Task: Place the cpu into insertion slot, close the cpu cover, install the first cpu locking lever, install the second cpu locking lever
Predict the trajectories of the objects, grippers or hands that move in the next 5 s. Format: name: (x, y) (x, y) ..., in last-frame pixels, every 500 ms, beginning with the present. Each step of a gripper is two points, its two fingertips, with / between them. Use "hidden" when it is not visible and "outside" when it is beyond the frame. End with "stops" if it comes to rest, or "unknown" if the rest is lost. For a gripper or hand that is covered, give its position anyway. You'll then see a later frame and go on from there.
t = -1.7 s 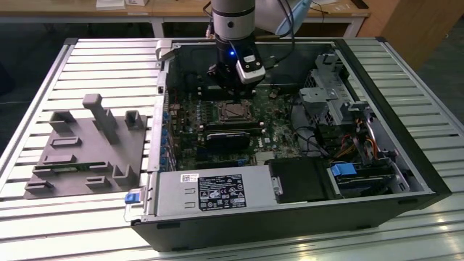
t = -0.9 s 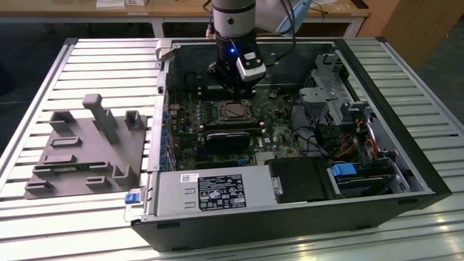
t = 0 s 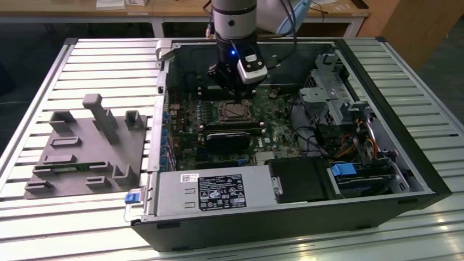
gripper: (240, 101)/(239, 101) (240, 104)/(240, 104) (240, 107)/(240, 107) (241, 109)/(241, 109) (241, 110)/(241, 110) (241, 110)/(241, 110) (239, 111)/(238, 111) (237, 112)/(237, 112) stops

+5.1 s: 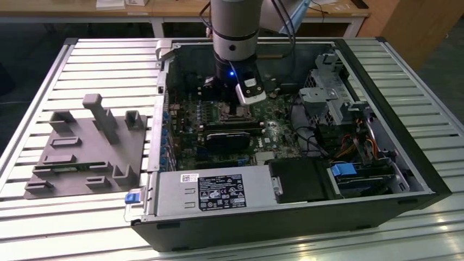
gripper: (234, 112)/(234, 112) (234, 114)/(234, 113) (233, 114)/(233, 114) (233, 115)/(233, 115) (231, 116)/(231, 116) (229, 117)/(228, 117) (227, 119)/(227, 119) (226, 119)/(226, 119) stops

